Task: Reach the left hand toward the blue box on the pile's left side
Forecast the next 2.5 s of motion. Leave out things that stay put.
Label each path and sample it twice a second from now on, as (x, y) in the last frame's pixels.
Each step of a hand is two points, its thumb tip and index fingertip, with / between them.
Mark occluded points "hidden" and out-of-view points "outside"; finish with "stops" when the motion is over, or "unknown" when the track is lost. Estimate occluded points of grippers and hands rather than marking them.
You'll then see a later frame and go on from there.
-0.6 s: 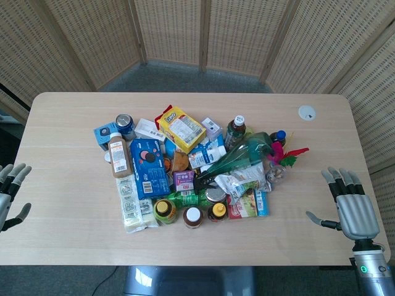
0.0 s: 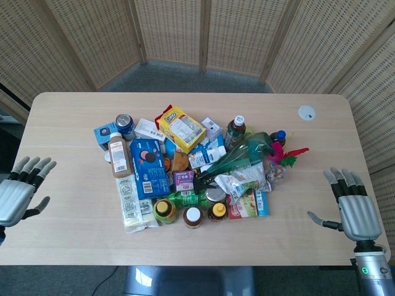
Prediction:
blue Oreo box: (149, 168) (149, 168) (149, 168) (150, 168) (154, 166) (157, 163)
left robot hand: (48, 198)/(55, 163) (95, 189)/(110, 161) (120, 178)/(136, 153) (134, 176)/(150, 153) (143, 175)/(161, 154) (146, 171)/(159, 155)
right robot hand: (309, 213)/(325, 172) (318, 212)/(338, 171) (332, 211)/(355, 171) (335, 211)/(359, 171) (339, 213)/(363, 174) (341, 214)/(366, 175)

